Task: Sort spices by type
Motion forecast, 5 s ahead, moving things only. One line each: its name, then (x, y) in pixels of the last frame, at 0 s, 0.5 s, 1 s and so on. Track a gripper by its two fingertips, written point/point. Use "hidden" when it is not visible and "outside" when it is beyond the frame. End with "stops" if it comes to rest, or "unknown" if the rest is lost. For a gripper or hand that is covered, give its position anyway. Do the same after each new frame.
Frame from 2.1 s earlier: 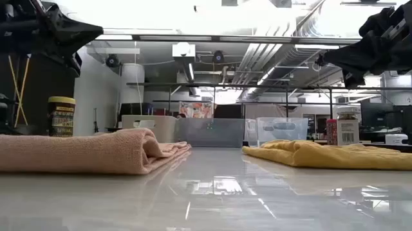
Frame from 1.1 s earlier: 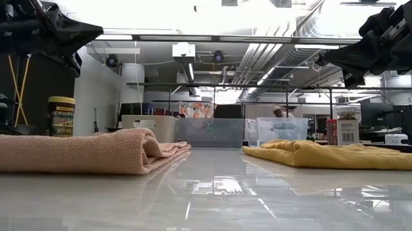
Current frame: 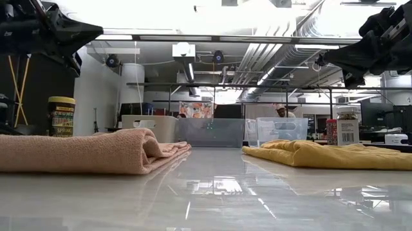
robot's left gripper: (103, 31)/(103, 31) (103, 31)/(103, 31) (103, 31)/(103, 31) (103, 31)/(103, 31) (103, 31)/(103, 31) (103, 20)/(103, 20) (137, 0)/outside (102, 41)/(109, 34) (77, 70)/(91, 74) (47, 89)/(70, 90) (52, 101)/(74, 102)

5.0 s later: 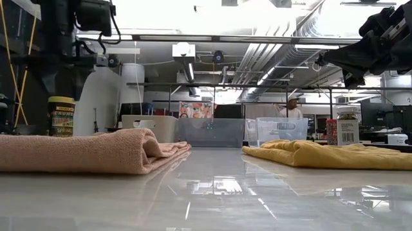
brown seasoning can with yellow lid: (61, 124) (60, 124) (85, 96) (118, 99) (150, 110) (151, 126) stops
robot's left gripper: (52, 101)/(74, 102) (47, 108)/(70, 108) (72, 89)/(86, 86) (140, 70)/(147, 68) (153, 106)/(156, 107) (149, 111)/(154, 112) (154, 101)/(161, 102) (195, 53)/(202, 36) outside outside outside
robot's right gripper: (323, 59)/(323, 59) (323, 59)/(323, 59) (323, 59)/(323, 59) (323, 59)/(323, 59) (323, 59)/(323, 59) (323, 59)/(323, 59) (323, 59)/(323, 59) (323, 59)/(323, 59) (322, 31)/(322, 31) outside outside

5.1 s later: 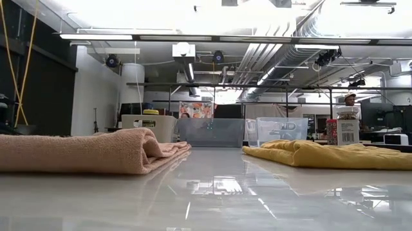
brown seasoning can with yellow lid: hidden hidden hidden hidden (292, 116) (268, 116) (245, 116) (229, 117) (214, 120) (211, 121) (208, 121)
robot's right gripper: outside outside outside outside (344, 70)/(344, 70) (256, 75)/(256, 75) (274, 57)/(274, 57) (239, 84)/(239, 84) (232, 98)/(232, 98) (212, 93)/(212, 93) (205, 108)/(205, 108)

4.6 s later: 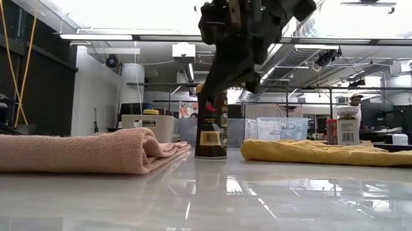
brown seasoning can with yellow lid: (211, 121) (207, 121) (206, 122) (205, 124) (204, 125) (203, 126) (203, 126) (203, 126) (203, 126) (203, 93) (190, 72)
robot's left gripper: outside outside outside outside (150, 3)/outside (167, 26)/(169, 13) (206, 82)/(207, 73) (206, 104)/(206, 98) (207, 114)/(208, 109) (208, 118)/(209, 117) (182, 55)/(184, 53)
robot's right gripper: (207, 98)/(207, 98) (205, 109)/(205, 109) (207, 116)/(207, 116) (205, 129)/(205, 129) (198, 122)/(198, 122) (230, 103)/(230, 103) (288, 52)/(288, 52) (290, 50)/(290, 50) (289, 49)/(289, 49) (289, 50)/(289, 50) (285, 52)/(285, 52)

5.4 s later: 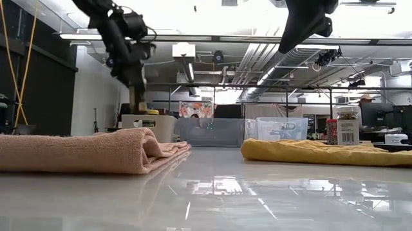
brown seasoning can with yellow lid: (137, 95) (140, 118) (141, 127) stops
robot's left gripper: (138, 95)/(143, 93) (142, 113)/(146, 113) (143, 117)/(148, 119) (143, 109)/(148, 110) (144, 87)/(148, 86) (150, 98)/(150, 98) (145, 111)/(145, 111) (145, 109)/(145, 109) (151, 82)/(151, 82) (153, 28)/(153, 28) (159, 6)/(159, 6)
robot's right gripper: (282, 53)/(282, 53) (283, 53)/(283, 53) (282, 53)/(282, 53) (281, 54)/(281, 54) (282, 54)/(282, 54) (282, 54)/(282, 54) (281, 54)/(281, 54) (281, 54)/(281, 54) (288, 55)/(288, 55) (332, 90)/(332, 90) (343, 104)/(343, 104)

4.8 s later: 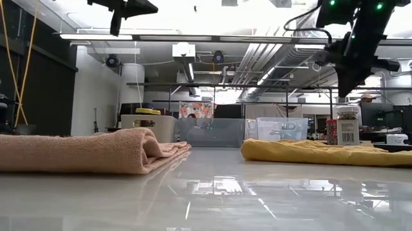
clear spice jar with white lid: (348, 129) (348, 129) (348, 129) (349, 129) (357, 141) (359, 142) (359, 142) (360, 141) (360, 140) (315, 72) (255, 22)
robot's left gripper: (158, 11)/(158, 11) (159, 5)/(159, 5) (159, 5)/(159, 5) (159, 5)/(159, 5) (159, 4)/(159, 4) (159, 3)/(159, 3) (159, 2)/(159, 2) (159, 1)/(159, 1) outside outside outside
robot's right gripper: (341, 98)/(341, 98) (345, 105)/(345, 105) (344, 105)/(344, 105) (347, 107)/(347, 107) (371, 115)/(371, 115) (359, 111)/(359, 111) (354, 127)/(374, 126) (353, 145)/(380, 142) (364, 150)/(380, 146) (323, 80)/(334, 86) (257, 29)/(260, 38)

